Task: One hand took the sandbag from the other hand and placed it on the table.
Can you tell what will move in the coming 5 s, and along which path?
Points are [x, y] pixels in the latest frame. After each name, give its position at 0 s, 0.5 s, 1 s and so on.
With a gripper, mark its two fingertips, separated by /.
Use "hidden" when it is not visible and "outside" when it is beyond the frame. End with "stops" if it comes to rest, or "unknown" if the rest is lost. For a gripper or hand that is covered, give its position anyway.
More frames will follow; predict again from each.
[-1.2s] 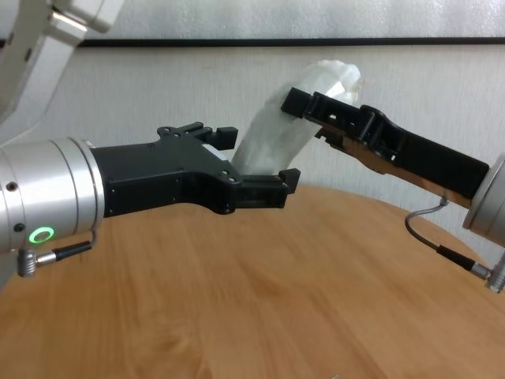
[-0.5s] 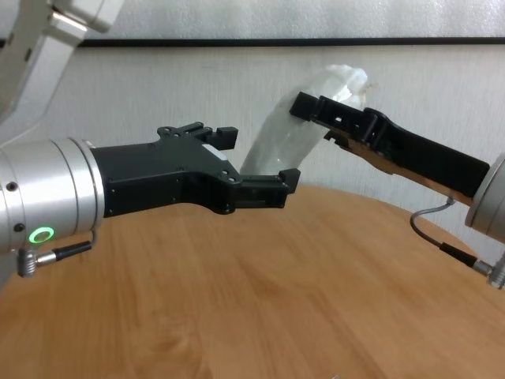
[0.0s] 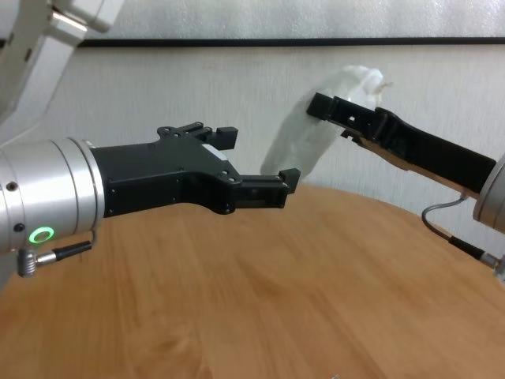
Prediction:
white sandbag: [320, 126] [355, 135] [382, 175] [399, 205] [410, 224] [421, 234] [424, 238] [423, 237] [421, 236] [420, 245] [427, 252]
robot's left gripper: [236, 119]/[293, 157] [228, 115]/[285, 151] [202, 109]/[260, 141] [186, 117]/[244, 147] stops
robot's right gripper: [312, 95]/[330, 112] [339, 114]/[359, 125] [362, 153]/[385, 158] [378, 182]/[402, 183] [384, 207]/[408, 205] [393, 220]/[418, 217] [403, 229]/[428, 226] [403, 235]/[429, 232] [398, 236]/[433, 232] [394, 236]/[438, 231] [393, 236]/[439, 231]

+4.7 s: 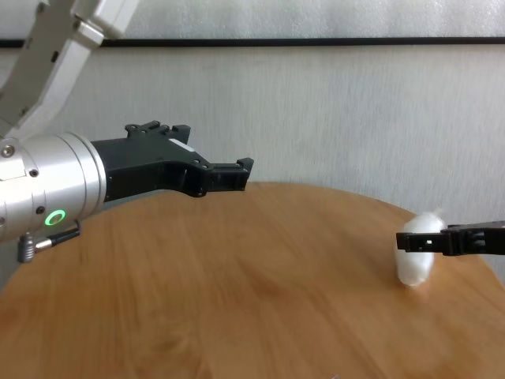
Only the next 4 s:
white sandbag: [419, 248] [433, 254] [446, 260] [436, 255] stops
robot's right gripper: [393, 236]/[439, 231] [393, 236]/[439, 230] [388, 225]/[435, 217] [372, 194]/[419, 181] [340, 159]/[388, 145] [312, 140]/[360, 127] [297, 142]/[345, 129] [292, 146]/[340, 132] [293, 146]/[341, 132]

